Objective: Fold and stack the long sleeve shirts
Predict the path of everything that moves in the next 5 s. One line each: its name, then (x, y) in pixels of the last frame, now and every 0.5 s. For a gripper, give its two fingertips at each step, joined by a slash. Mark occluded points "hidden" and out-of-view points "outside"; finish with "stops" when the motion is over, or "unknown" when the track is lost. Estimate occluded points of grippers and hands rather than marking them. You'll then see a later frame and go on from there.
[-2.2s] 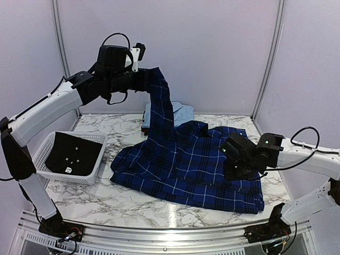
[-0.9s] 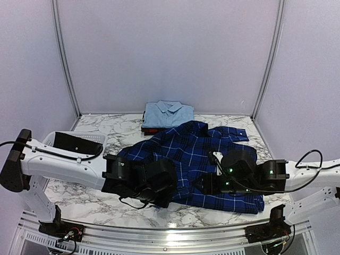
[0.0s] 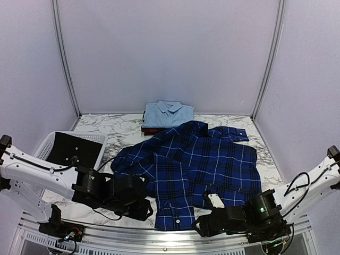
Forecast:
robot's left gripper: (142, 211)/(152, 213) (150, 223)/(157, 225) (164, 227)/(164, 227) (207, 220)/(207, 220) (224, 214)/(224, 214) (232, 209)/(232, 209) (224, 215)/(235, 215) (183, 183)/(195, 182) (169, 177)/(181, 176) (154, 172)/(165, 170) (136, 166)/(147, 163)
robot's right gripper: (192, 225)/(203, 223) (193, 226)/(203, 225) (195, 224)/(195, 224) (223, 197)/(223, 197) (242, 181)/(242, 181) (247, 174)/(247, 174) (246, 171)/(255, 172) (234, 185)/(242, 187) (237, 200)/(245, 204) (239, 196)/(241, 197) (241, 182)/(241, 182)

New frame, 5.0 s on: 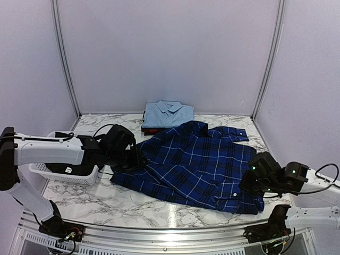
blue plaid shirt: (192, 169) (192, 169) (192, 169) (192, 169) (192, 169) (192, 169) (192, 169) (192, 169) (192, 169) (192, 169) (187, 178)
robot's left gripper: (137, 166)/(147, 162) (135, 169)/(146, 160) (140, 170)/(147, 160) (140, 164)/(140, 164) (140, 164)/(140, 164) (137, 163)/(140, 160) (133, 163)/(140, 157) (130, 162)/(135, 159) (142, 154)/(145, 153) (136, 178)/(138, 177) (129, 195)/(131, 195)
robot's right gripper: (241, 183)/(241, 183) (242, 180)/(242, 180) (243, 180)/(243, 180) (242, 182)/(242, 182) (245, 180)/(245, 180) (249, 175)/(249, 175) (250, 176)/(250, 176) (246, 179)/(253, 180) (221, 173)/(227, 173) (209, 190)/(216, 191) (208, 206)/(214, 206)

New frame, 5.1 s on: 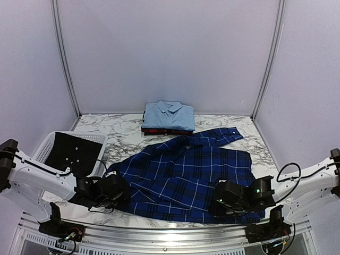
blue plaid shirt: (185, 180) (184, 181) (184, 181) (184, 180) (183, 180) (183, 180) (182, 175) (181, 171) stops
robot's left gripper: (127, 197)/(129, 197) (125, 166)/(134, 163) (132, 142)/(140, 140) (135, 141)/(143, 139) (133, 142)/(141, 140) (134, 149)/(142, 148) (135, 153)/(141, 151) (140, 151)/(144, 150) (154, 151)/(156, 150) (151, 150)/(153, 149) (143, 143)/(145, 142)
robot's right gripper: (209, 209)/(216, 209) (223, 161)/(233, 164) (233, 132)/(242, 136) (231, 130)/(240, 133) (230, 131)/(232, 132) (223, 117)/(223, 117) (195, 67)/(195, 67) (183, 66)/(183, 66) (182, 53)/(182, 53) (184, 57)/(184, 57) (184, 81)/(184, 81)

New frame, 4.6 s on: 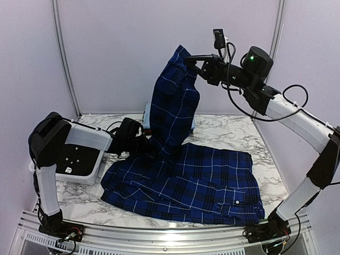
blue plaid shirt: (181, 167) (181, 169) (181, 171) (181, 172) (181, 172) (179, 173) (179, 176) stops
robot's left gripper: (148, 149)/(151, 147) (143, 143)/(145, 142) (139, 144)/(145, 143) (146, 149)/(151, 150) (143, 147)/(143, 147) (133, 141)/(136, 142) (127, 122)/(139, 122) (149, 114)/(156, 115) (159, 118)/(163, 118) (163, 120)/(163, 120) (157, 117)/(157, 117)
robot's right gripper: (184, 60)/(184, 60) (183, 83)/(183, 83) (184, 86)/(184, 86) (184, 86)/(184, 86) (184, 86)/(184, 86) (187, 97)/(187, 97) (180, 110)/(180, 110) (168, 117)/(168, 117) (167, 118)/(167, 118) (166, 119)/(171, 115) (216, 127)/(226, 128)

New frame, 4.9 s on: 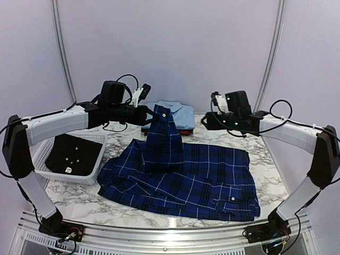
blue plaid shirt: (178, 177) (177, 176) (176, 174) (175, 169) (173, 176) (171, 183) (169, 182) stops
robot's left gripper: (158, 118)/(158, 118) (153, 116)/(153, 116) (149, 99)/(149, 99) (140, 78)/(140, 78) (109, 106)/(109, 106) (101, 137)/(101, 137) (95, 120)/(95, 120) (96, 118)/(96, 118) (97, 118)/(97, 118) (96, 114)/(96, 114) (95, 110)/(95, 110)
robot's right gripper: (202, 121)/(212, 121) (239, 143)/(249, 146) (239, 151)/(245, 153) (242, 148)/(242, 148) (240, 164)/(244, 165) (242, 162)/(250, 165) (247, 165)/(254, 168) (243, 162)/(248, 165) (239, 161)/(243, 163) (245, 162)/(245, 162) (250, 160)/(254, 162)

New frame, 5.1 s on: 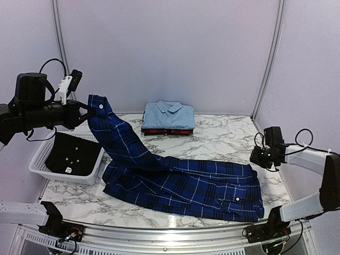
blue plaid shirt: (169, 180) (171, 180) (171, 180) (169, 178) (171, 181) (180, 188) stops
robot's left gripper: (94, 111)/(94, 111) (99, 111)/(99, 111) (99, 111)/(99, 111) (96, 101)/(96, 101) (98, 112)/(98, 112) (126, 153)/(126, 153) (134, 149)/(134, 149) (152, 154)/(152, 154) (164, 160)/(164, 160) (173, 160)/(173, 160) (177, 158)/(177, 158)
robot's right gripper: (251, 157)/(257, 160) (252, 169)/(256, 172) (249, 178)/(252, 180) (253, 171)/(253, 171) (253, 173)/(253, 173) (232, 151)/(238, 152) (191, 166)/(195, 166) (191, 151)/(201, 151) (186, 136)/(192, 128) (183, 149)/(184, 140) (182, 151)/(182, 151)

